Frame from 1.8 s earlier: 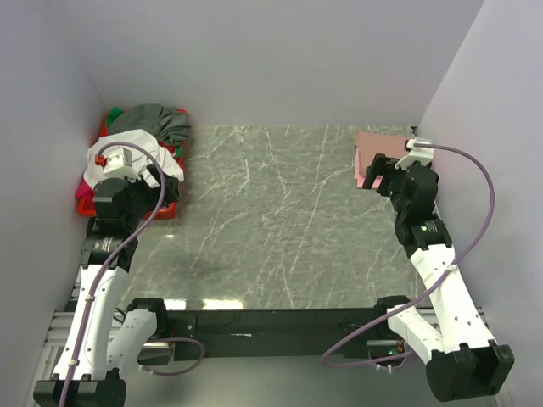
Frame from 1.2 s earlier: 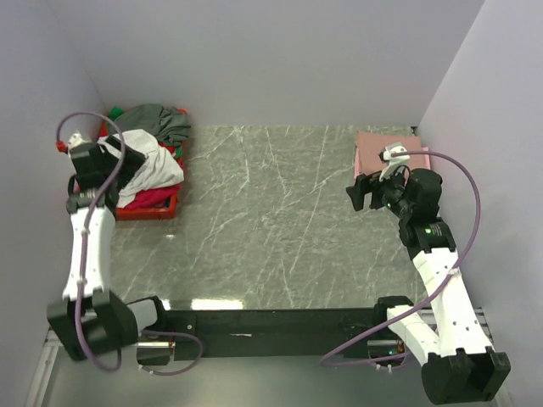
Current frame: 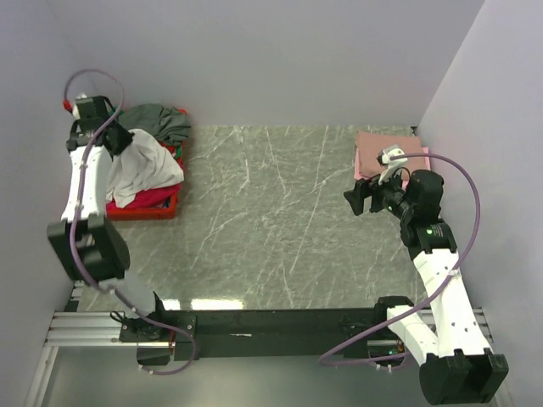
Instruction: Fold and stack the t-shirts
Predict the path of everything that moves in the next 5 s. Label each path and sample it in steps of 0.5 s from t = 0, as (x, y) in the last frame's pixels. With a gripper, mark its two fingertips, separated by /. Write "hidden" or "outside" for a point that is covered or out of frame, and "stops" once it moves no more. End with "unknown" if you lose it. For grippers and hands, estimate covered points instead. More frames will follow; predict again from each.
white t-shirt: (141, 167) (164, 138) (254, 180) (261, 203) (266, 222) (265, 222) (265, 219) (272, 214) (278, 219) (285, 222) (292, 224)
robot's left gripper: (130, 140)/(130, 140) (141, 77)/(141, 77) (241, 132)/(241, 132) (220, 190)/(243, 190) (217, 244)/(233, 240) (227, 254)/(241, 251) (234, 237)/(234, 237) (184, 172)/(184, 172) (175, 168)/(175, 168) (204, 187)/(220, 179) (232, 220)/(247, 219)
robot's right gripper: (345, 192)/(370, 179) (351, 190)/(377, 179) (357, 189)/(384, 179) (344, 206)/(364, 190) (301, 256)/(304, 232) (292, 268)/(294, 247) (293, 245)/(293, 245) (360, 160)/(360, 160) (388, 147)/(388, 147) (337, 167)/(356, 153) (334, 258)/(338, 238)

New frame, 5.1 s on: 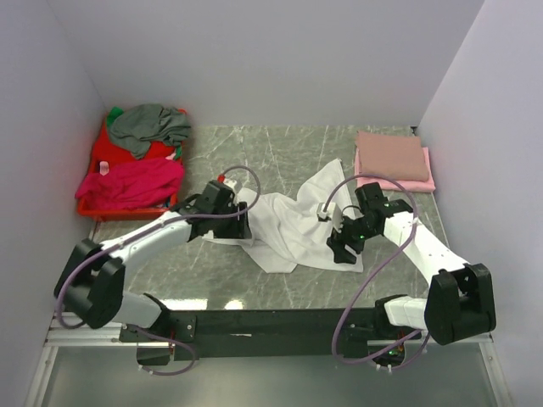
white t-shirt: (293, 225) (287, 223) (287, 223) (276, 220) (256, 213) (261, 222) (276, 248) stops
robot's left gripper: (235, 235)/(250, 235) (200, 221)/(219, 215) (204, 235)/(214, 230) (208, 224)/(208, 224) (156, 152)/(156, 152) (106, 151)/(106, 151) (208, 130)/(208, 130) (217, 154)/(233, 144) (199, 206)/(215, 197) (191, 249)/(208, 237) (201, 217)/(220, 209)
robot's right gripper: (334, 261)/(339, 242) (336, 274)/(340, 255) (344, 275)/(346, 265) (344, 255)/(344, 255) (363, 185)/(363, 185) (418, 174)/(418, 174) (364, 165)/(364, 165) (339, 171)/(354, 158) (346, 246)/(354, 230) (353, 247)/(362, 236) (354, 235)/(364, 227)

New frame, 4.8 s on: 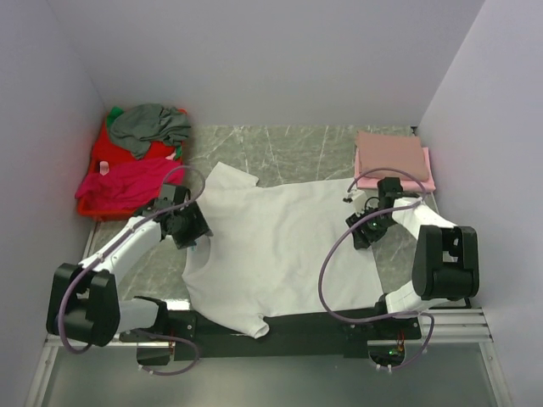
white t-shirt: (275, 250) (275, 250) (275, 250) (275, 250) (275, 250) (270, 247) (268, 245) (267, 245) (267, 245) (269, 242) (271, 240)
robot's left gripper: (196, 243)/(211, 234) (214, 156)/(223, 155) (214, 162)/(221, 163) (217, 162)/(223, 163) (219, 165)/(219, 165) (199, 163)/(199, 163) (203, 156)/(203, 156) stops
robot's right gripper: (355, 247)/(364, 239) (345, 210)/(353, 202) (343, 209)/(351, 202) (343, 211)/(351, 205) (344, 198)/(352, 191) (343, 173)/(351, 169) (333, 172)/(341, 169) (335, 172)/(343, 169) (337, 173)/(338, 173) (341, 163)/(341, 163) (341, 170)/(341, 170)

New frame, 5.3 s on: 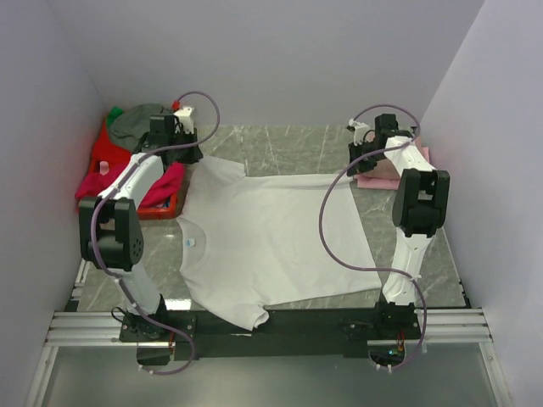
white t-shirt: (271, 241) (271, 242) (271, 242) (272, 244) (272, 246) (272, 249) (272, 252) stops
robot's left gripper: (202, 155)/(202, 155) (205, 166)/(205, 166) (203, 170)/(203, 170) (202, 180)/(202, 180) (201, 187)/(201, 187) (198, 192)/(198, 192) (196, 200)/(196, 200) (193, 200)/(193, 200) (191, 200)/(191, 200) (191, 204)/(191, 204) (193, 215)/(196, 215)
robot's right gripper: (348, 174)/(348, 174) (347, 162)/(347, 162) (346, 170)/(346, 170) (346, 169)/(346, 169) (347, 172)/(347, 172) (350, 178)/(350, 178) (351, 182)/(351, 182) (352, 184)/(352, 184) (352, 191)/(352, 191) (352, 191)/(352, 191) (353, 199)/(363, 190)

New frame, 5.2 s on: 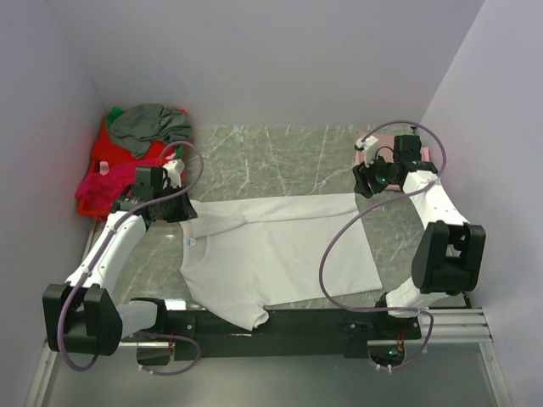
robot's left gripper: (195, 216)/(196, 215) (218, 207)/(229, 208) (228, 210)/(239, 215) (237, 221)/(238, 221) (236, 237)/(249, 243) (209, 210)/(237, 215) (187, 219)/(203, 210) (186, 210)/(195, 204) (183, 211)/(186, 209) (179, 207)/(199, 194) (181, 198)/(203, 190)
robot's right gripper: (355, 190)/(366, 180) (346, 198)/(355, 189) (343, 206)/(351, 197) (342, 206)/(351, 197) (343, 205)/(352, 196) (344, 205)/(353, 196) (344, 204)/(353, 195) (344, 204)/(353, 195) (344, 205)/(353, 196) (349, 207)/(359, 199) (347, 193)/(355, 188)

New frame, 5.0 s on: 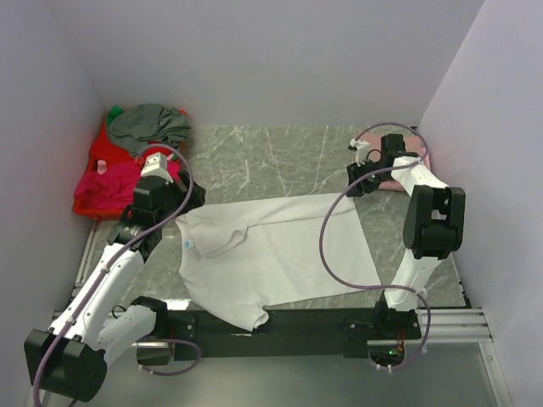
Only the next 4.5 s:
white t-shirt: (271, 255) (271, 255) (271, 255) (271, 255) (271, 255) (271, 255) (271, 255) (271, 255) (272, 255) (279, 247)
robot's left gripper: (181, 198)/(203, 190) (181, 203)/(204, 195) (181, 203)/(205, 196) (187, 205)/(210, 199) (191, 208)/(214, 203) (196, 209)/(218, 204) (203, 211)/(220, 206) stops
robot's right gripper: (347, 195)/(355, 190) (347, 202)/(351, 199) (350, 206)/(353, 204) (352, 213)/(357, 209) (346, 202)/(350, 199) (351, 222)/(353, 220) (347, 191)/(354, 186) (345, 200)/(354, 194) (348, 198)/(349, 197) (348, 177)/(348, 177)

